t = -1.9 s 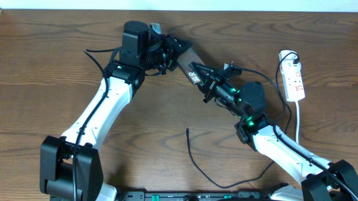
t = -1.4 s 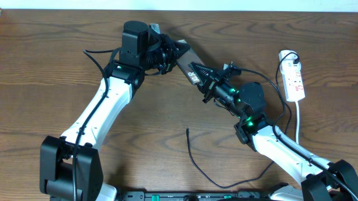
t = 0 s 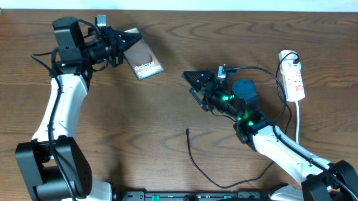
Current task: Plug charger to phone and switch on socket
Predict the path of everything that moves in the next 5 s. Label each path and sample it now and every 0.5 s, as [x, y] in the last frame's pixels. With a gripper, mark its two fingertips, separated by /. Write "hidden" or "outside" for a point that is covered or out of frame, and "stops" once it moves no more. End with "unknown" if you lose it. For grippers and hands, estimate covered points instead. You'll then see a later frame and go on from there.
Galaxy smartphone: [140, 54] [141, 56] [141, 57] [141, 57] [141, 57] [141, 57] [141, 57] [141, 57] [135, 52] [123, 44] [119, 38]
black charger cable: [266, 169] [266, 169] [266, 169] [266, 169] [266, 169] [266, 169] [266, 169] [266, 169] [258, 164] [245, 153] [238, 142]
robot's left gripper: [140, 38]/[140, 37] [143, 40]/[143, 39] [143, 40]/[143, 39] [143, 40]/[143, 39] [143, 40]/[143, 39] [143, 39]/[143, 39] [142, 39]/[143, 38] [142, 39]/[142, 38] [139, 34]/[139, 34] [123, 26]/[123, 25] [120, 15]/[120, 14]
robot's right gripper: [185, 74]/[190, 89] [185, 83]/[204, 95] [186, 100]/[210, 105] [181, 126]/[205, 129] [181, 137]/[201, 138] [185, 136]/[197, 137] [188, 134]/[196, 135] [192, 134]/[192, 134] [172, 130]/[172, 130] [155, 113]/[155, 113] [147, 98]/[147, 98]

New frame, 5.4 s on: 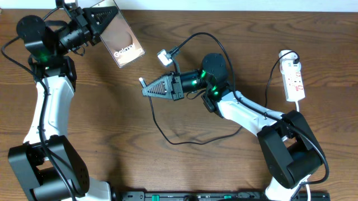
Galaxy smartphone: [117, 34] [122, 36] [126, 38] [128, 39] [128, 39] [131, 40] [131, 42] [131, 42] [130, 41] [129, 43] [118, 43]
black charger cable: [234, 134] [232, 132] [230, 129] [228, 128] [228, 128] [228, 128] [228, 128] [228, 128] [227, 128] [227, 128] [222, 124]
robot's left gripper: [117, 10]/[117, 10] [118, 11]/[118, 11] [130, 16]/[130, 15] [130, 17]/[130, 16] [131, 18]/[131, 17] [135, 18]/[135, 18] [136, 21]/[136, 21] [136, 22]/[136, 21] [135, 20]/[135, 20] [135, 20]/[135, 20] [120, 21]/[119, 20]
robot's right gripper: [145, 92]/[145, 92] [144, 88]/[144, 88] [144, 86]/[144, 86] [144, 84]/[144, 84] [144, 84]/[144, 84] [144, 85]/[144, 85] [144, 87]/[144, 87] [143, 87]/[143, 87] [142, 85]/[142, 85] [142, 84]/[142, 83] [143, 83]/[142, 78]

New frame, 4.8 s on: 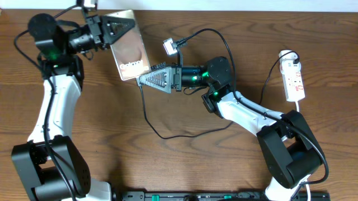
Galaxy smartphone: [129, 45] [111, 43] [117, 52] [134, 71] [145, 90] [148, 101] [146, 105] [145, 106] [144, 108] stops
black charger cable: [226, 127] [218, 122] [218, 123] [222, 130] [230, 145] [233, 151] stops
robot's left gripper: [134, 23]/[134, 23] [110, 21]/[110, 21] [116, 25]/[115, 25] [138, 61]/[139, 60] [148, 78]/[149, 78] [150, 88]/[151, 87] [148, 93]/[149, 93] [146, 96]/[147, 96] [145, 98]/[146, 98] [145, 99]/[146, 98] [143, 100]/[150, 97]
robot's right gripper: [143, 80]/[142, 75] [146, 86]/[154, 91] [181, 90]/[201, 94] [202, 83]/[227, 86] stops

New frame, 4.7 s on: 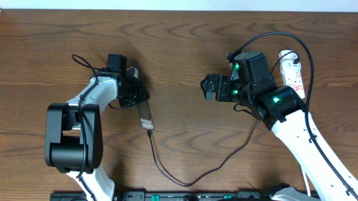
Galaxy smartphone: [143, 109] [143, 110] [152, 110] stops
robot's left gripper: [144, 100]/[148, 98] [141, 101]/[150, 97] [139, 103]/[150, 98] [128, 104]/[148, 97] [107, 93]/[131, 89] [96, 79]/[125, 75] [97, 81]/[125, 77] stops

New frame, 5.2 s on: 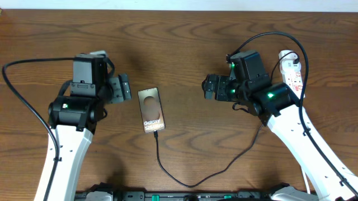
robot's right gripper: [204, 84]/[230, 87] [204, 84]/[230, 87] [204, 81]/[231, 84] [249, 58]/[272, 67] [291, 60]/[312, 71] [296, 40]/[317, 50] [292, 57]/[314, 64] [284, 67]/[304, 74] [282, 64]/[301, 69] [280, 66]/[298, 72] [279, 68]/[298, 73]

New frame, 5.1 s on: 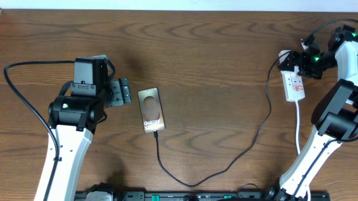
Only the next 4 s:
robot's right gripper: [280, 68]/[298, 74] [294, 74]/[313, 84] [303, 56]/[326, 63] [284, 64]/[304, 70] [278, 66]/[298, 71] [278, 67]/[297, 73] [281, 71]/[302, 78] [298, 58]/[323, 65] [313, 45]/[343, 53]

